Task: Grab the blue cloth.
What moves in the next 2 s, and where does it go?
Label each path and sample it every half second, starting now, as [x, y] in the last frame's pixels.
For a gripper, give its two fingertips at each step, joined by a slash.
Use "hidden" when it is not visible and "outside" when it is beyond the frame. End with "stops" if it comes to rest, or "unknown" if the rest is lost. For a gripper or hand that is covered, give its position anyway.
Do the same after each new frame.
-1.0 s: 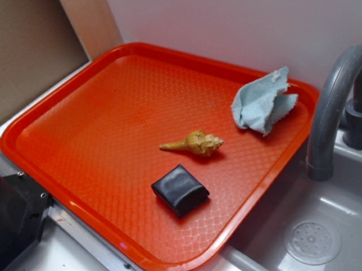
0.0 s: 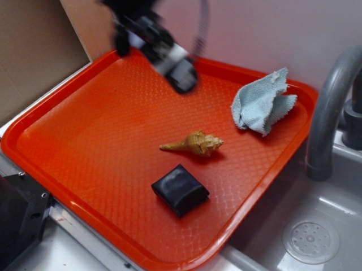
light blue cloth: [264, 102] [264, 102] [261, 100] [191, 56] [86, 8]
black robot gripper: [124, 45]/[161, 41] [228, 94]/[256, 87] [256, 103]/[264, 100] [189, 56]/[197, 53] [128, 11]/[136, 9]

